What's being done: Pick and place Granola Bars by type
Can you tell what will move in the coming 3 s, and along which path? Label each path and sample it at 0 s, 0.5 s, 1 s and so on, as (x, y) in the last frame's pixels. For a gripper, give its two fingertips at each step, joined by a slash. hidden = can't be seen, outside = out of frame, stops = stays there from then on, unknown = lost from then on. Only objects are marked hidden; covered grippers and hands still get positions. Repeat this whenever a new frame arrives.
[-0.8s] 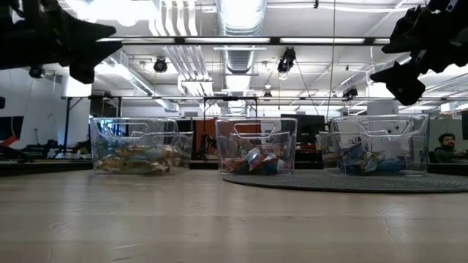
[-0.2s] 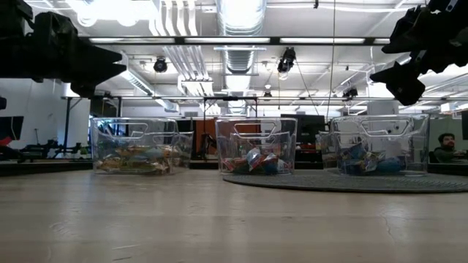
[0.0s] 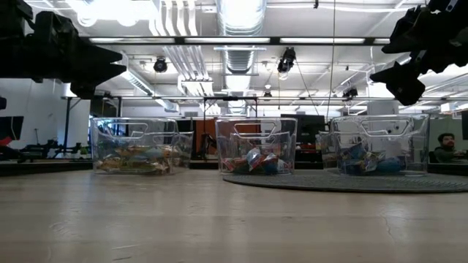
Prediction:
robot's right gripper: (381, 54)/(371, 78) (381, 54)/(371, 78) (382, 49)/(371, 72) (386, 46)/(369, 62) (390, 48)/(371, 62) stops

